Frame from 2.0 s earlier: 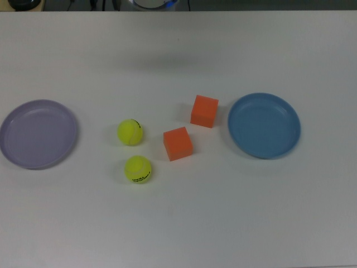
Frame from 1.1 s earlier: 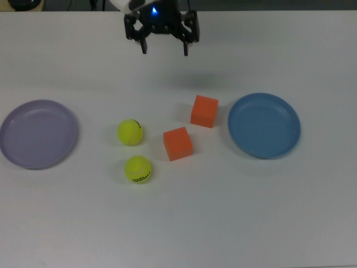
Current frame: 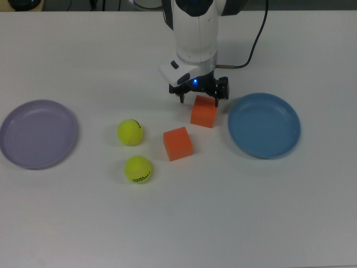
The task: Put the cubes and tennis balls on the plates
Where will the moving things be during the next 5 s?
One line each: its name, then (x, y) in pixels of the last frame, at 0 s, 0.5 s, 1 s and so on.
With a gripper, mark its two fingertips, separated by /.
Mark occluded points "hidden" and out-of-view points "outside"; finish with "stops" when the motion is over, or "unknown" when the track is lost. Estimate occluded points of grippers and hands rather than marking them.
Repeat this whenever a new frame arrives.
orange cube: (205, 111) (203, 111) (203, 111) (217, 104) (255, 106) (259, 120) (261, 123) stops
gripper: (183, 101)/(214, 105) (185, 106)/(216, 110) (189, 111)/(217, 113) (205, 105)/(228, 105) (247, 105)/(270, 102) (247, 121)/(269, 118) (246, 119)/(279, 116) (185, 125)/(219, 117) (149, 133)/(183, 123) (156, 136)/(189, 125) (158, 141)/(188, 130)

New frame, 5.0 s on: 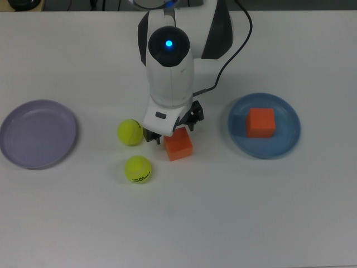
orange cube: (178, 143) (178, 143) (187, 143) (249, 111) (264, 108) stops
gripper: (158, 141)/(188, 130) (160, 143)/(189, 132) (173, 143)/(192, 134) (232, 111)/(251, 100) (247, 109)/(264, 99) (242, 109)/(267, 98) (199, 89)/(236, 81) (113, 98)/(149, 100) (112, 115)/(145, 118) (109, 119)/(141, 122) (108, 129)/(139, 133)

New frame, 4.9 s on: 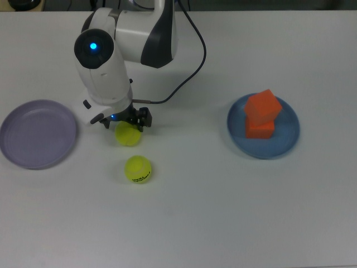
yellow tennis ball: (128, 133) (126, 133) (75, 112) (43, 120) (35, 126) (35, 128) stops
yellow tennis ball: (138, 169) (138, 169) (138, 169) (138, 169) (138, 169) (138, 169) (138, 169) (138, 169) (138, 169) (138, 170) (104, 163)
gripper: (109, 126)/(140, 129) (117, 134)/(138, 136) (78, 119)/(100, 121) (31, 120)/(51, 124) (33, 129)/(52, 133) (17, 112)/(51, 118) (70, 132)/(106, 131) (110, 158)/(145, 154) (123, 164)/(156, 159) (126, 170)/(152, 167) (110, 170)/(135, 168)

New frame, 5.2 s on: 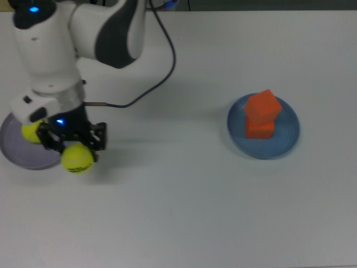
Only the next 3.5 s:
yellow tennis ball: (36, 130) hidden hidden (35, 121) stops
yellow tennis ball: (78, 158) (42, 146) (36, 141) (36, 152) (41, 152) stops
gripper: (70, 160)/(96, 160) (27, 144)/(52, 146) (29, 140)/(52, 142) (11, 118)/(46, 121) (38, 52)/(75, 55) (81, 20)/(122, 22) (85, 18)/(126, 20) (85, 18)/(126, 20)

